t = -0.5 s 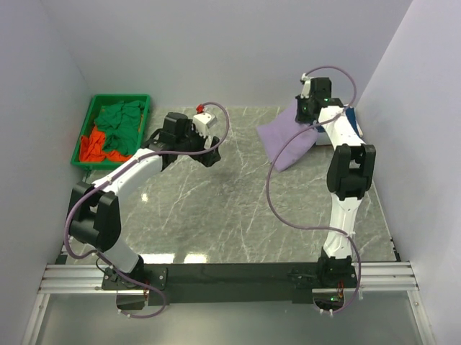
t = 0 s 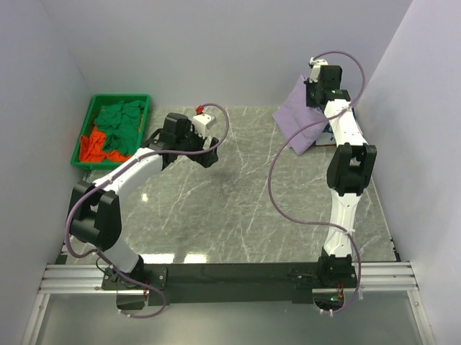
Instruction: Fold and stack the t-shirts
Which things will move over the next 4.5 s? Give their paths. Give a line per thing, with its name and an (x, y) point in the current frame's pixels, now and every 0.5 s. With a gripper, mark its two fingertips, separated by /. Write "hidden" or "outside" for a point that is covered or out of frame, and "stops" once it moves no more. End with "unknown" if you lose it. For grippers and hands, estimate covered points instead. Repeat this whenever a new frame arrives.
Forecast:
folded purple t-shirt: (301, 117) (308, 111) (315, 105) (320, 106) (325, 113) (328, 118) (331, 120) stops
robot's left gripper: (200, 147)/(217, 159) (199, 147)/(216, 158) (200, 146)/(217, 157) (201, 147)/(218, 158) (202, 145)/(219, 156) (204, 143)/(221, 153) (204, 140)/(221, 150) (191, 125)/(211, 133) (181, 143)/(200, 144) (169, 177)/(189, 180)
robot's right gripper: (308, 100)/(308, 100) (310, 93)/(310, 93) (320, 89)/(320, 89) (328, 87)/(328, 87) (338, 92)/(338, 92) (342, 104)/(342, 104) (342, 105)/(355, 101) (338, 82)/(359, 82) (309, 144)/(325, 147) (292, 180)/(308, 177)

